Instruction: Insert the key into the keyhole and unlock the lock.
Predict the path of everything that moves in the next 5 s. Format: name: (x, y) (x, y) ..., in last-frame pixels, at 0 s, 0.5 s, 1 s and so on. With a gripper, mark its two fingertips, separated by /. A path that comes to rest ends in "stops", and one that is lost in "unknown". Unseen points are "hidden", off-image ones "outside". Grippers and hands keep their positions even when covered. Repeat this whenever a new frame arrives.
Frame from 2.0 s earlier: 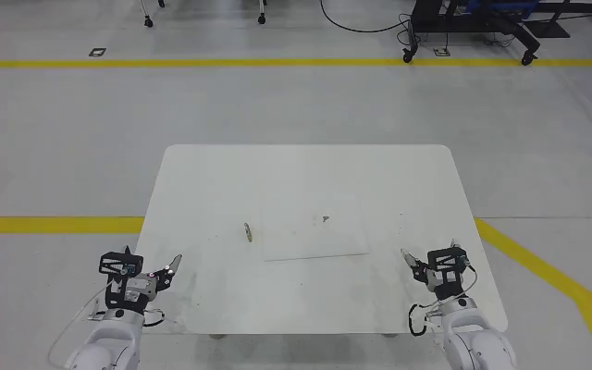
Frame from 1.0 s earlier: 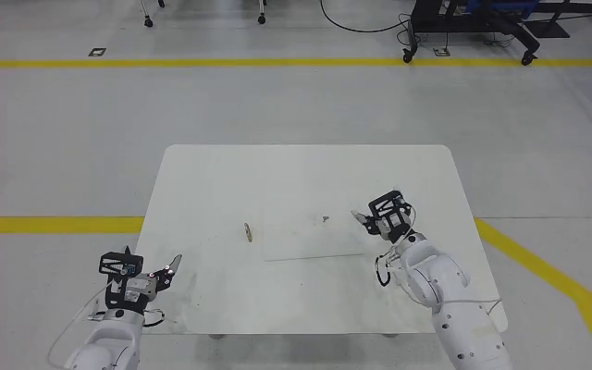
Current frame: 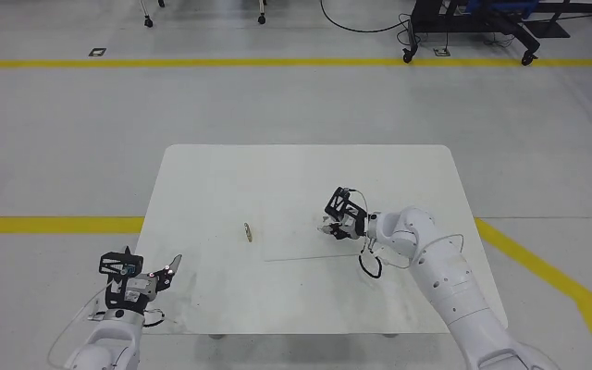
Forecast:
small silver key: (326, 218) (323, 219) (333, 212) (359, 203) (375, 204) (361, 200) (358, 195) (320, 207) (304, 224) (302, 228) (301, 228)
robot's left gripper: (123, 250)/(184, 258) (123, 250)/(184, 258) (123, 250)/(184, 258) (123, 250)/(184, 258) (123, 250)/(184, 258) (192, 220)/(243, 241) (221, 226)/(257, 237) (274, 235)/(296, 242) (292, 229)/(305, 230) (298, 228)/(299, 228) (295, 229)/(295, 229)
robot's right gripper: (318, 231)/(329, 212) (322, 222)/(323, 221) (325, 209)/(325, 208) (359, 203)/(359, 202) (376, 204)/(376, 203) (363, 201)/(363, 200) (375, 191)/(375, 191) (316, 206)/(316, 206) (306, 225)/(306, 225) stops

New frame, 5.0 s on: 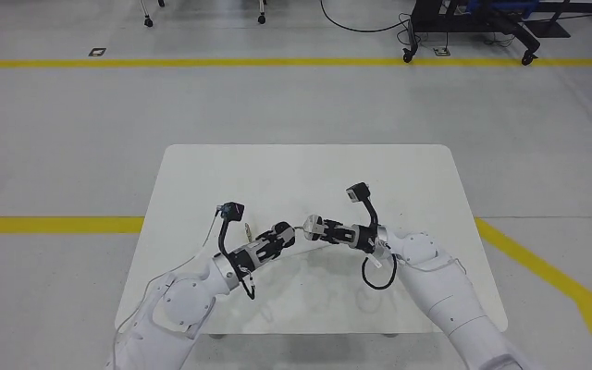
small silver key: (301, 228) (301, 231) (299, 233) (297, 235) (296, 237) (296, 239) (295, 240) (315, 227) (361, 196) stops
robot's left gripper: (295, 229)/(295, 229) (286, 229)/(298, 230) (287, 230)/(299, 231) (295, 232)/(295, 232) (293, 233)/(294, 233) (290, 233)/(290, 233) (291, 234)/(291, 234) (264, 229)/(278, 228) (218, 225)/(256, 232) (221, 233)/(265, 245) (234, 227)/(262, 229)
robot's right gripper: (303, 226)/(303, 226) (300, 231)/(300, 231) (298, 233)/(298, 233) (296, 237)/(296, 237) (297, 238)/(297, 237) (297, 239)/(297, 238) (296, 244)/(296, 244) (307, 233)/(307, 233) (363, 200)/(363, 200) stops

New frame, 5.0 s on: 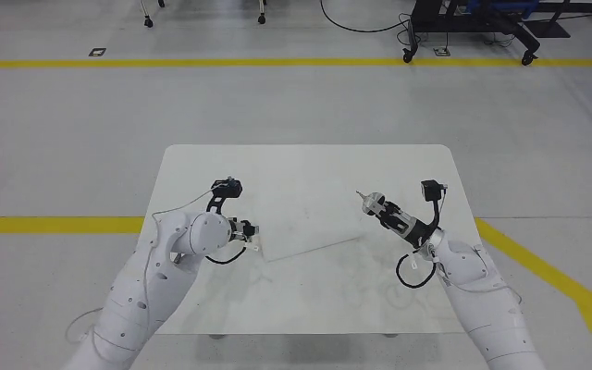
white sheet of paper: (303, 219) (310, 219) (316, 219) stops
robot's left gripper: (234, 227)/(262, 229) (239, 223)/(259, 225) (257, 225)/(257, 225) (260, 216)/(261, 216) (248, 223)/(248, 223) (244, 225)/(245, 225) (246, 225)/(247, 226) (242, 227)/(248, 230) (242, 230)/(246, 232) (238, 232)/(242, 234) (243, 233)/(244, 233)

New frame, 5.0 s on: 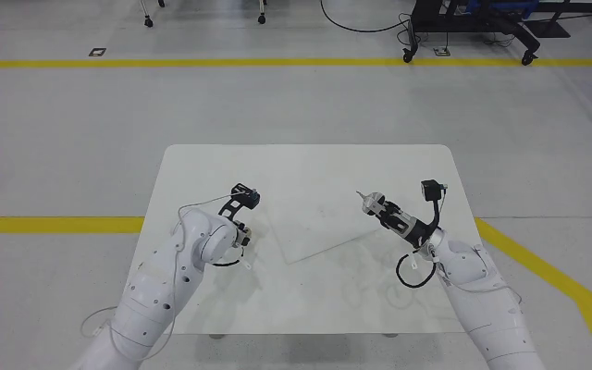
small silver key: (362, 195) (362, 195) (362, 195) (362, 195) (361, 192) (358, 180) (356, 168) (352, 163) (331, 161) (321, 164) (320, 163)
brass padlock: (247, 232) (246, 232) (245, 232) (246, 231) (257, 213) (280, 202) (303, 192) (311, 189) (324, 191) (317, 190) (302, 190)
robot's left gripper: (243, 233)/(244, 233) (235, 226)/(252, 235) (239, 229)/(247, 234) (243, 231)/(244, 231) (253, 207)/(253, 207) (268, 204)/(268, 204) (296, 191)/(296, 191) (305, 189)/(305, 189) (321, 190)/(321, 190) (314, 184)/(314, 184) (308, 181)/(308, 180)
robot's right gripper: (364, 199)/(364, 199) (364, 199)/(364, 199) (364, 199)/(364, 199) (364, 199)/(364, 199) (364, 199)/(364, 199) (364, 199)/(364, 199) (356, 175)/(356, 175) (353, 169)/(353, 170) (332, 163)/(332, 164) (322, 169)/(322, 169) (310, 175)/(310, 175)

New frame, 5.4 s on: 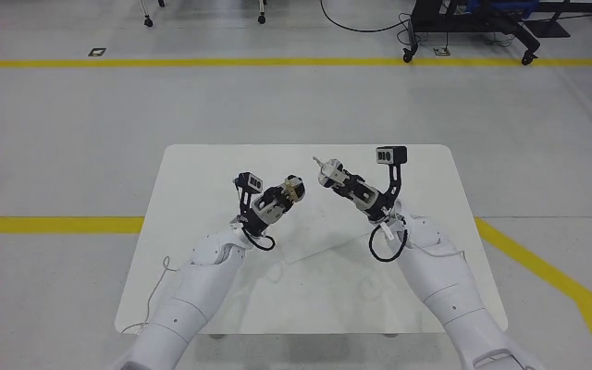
small silver key: (319, 163) (327, 158) (332, 159) (334, 168) (336, 180) (336, 193) (335, 199) stops
brass padlock: (290, 190) (296, 193) (306, 184) (310, 180) (312, 177) (314, 176) (316, 182) (318, 187) stops
robot's left gripper: (301, 178)/(301, 178) (310, 178)/(310, 177) (318, 171)/(317, 171) (323, 160)/(323, 159) (322, 158)/(321, 158) (323, 164)/(323, 164) (326, 169)/(326, 169) (327, 174)/(326, 174) stops
robot's right gripper: (323, 167)/(322, 167) (331, 162)/(330, 162) (332, 162)/(332, 162) (342, 182)/(342, 181) (344, 182)/(344, 181) (338, 201)/(338, 200) (335, 205)/(336, 205) (333, 204)/(333, 204) stops

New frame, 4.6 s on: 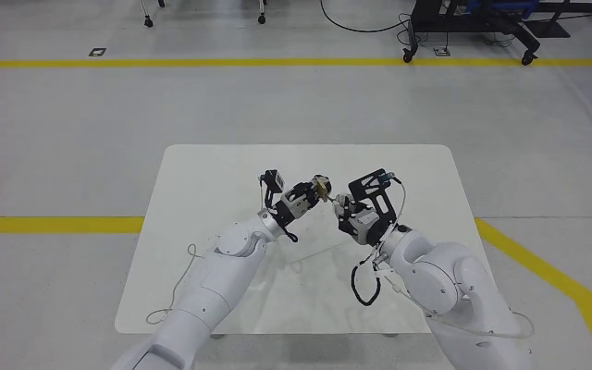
small silver key: (331, 200) (331, 200) (329, 199) (329, 197) (329, 194) (330, 194) (333, 196) (332, 195) (323, 188) stops
robot's left gripper: (329, 177)/(329, 177) (328, 178)/(328, 178) (327, 179)/(327, 179) (326, 180)/(326, 180) (325, 179)/(325, 179) (322, 178)/(322, 178) (325, 178)/(325, 178) (325, 178)/(325, 178) (316, 173)/(316, 172) (311, 168)/(311, 168) (303, 169)/(303, 168)
robot's right gripper: (332, 203)/(332, 203) (331, 202)/(332, 202) (328, 203)/(328, 203) (325, 203)/(325, 203) (324, 198)/(325, 198) (336, 207)/(341, 205) (340, 205)/(341, 205) (336, 201)/(337, 201) (343, 195)/(345, 194) (331, 207)/(374, 190) (330, 218)/(371, 181)

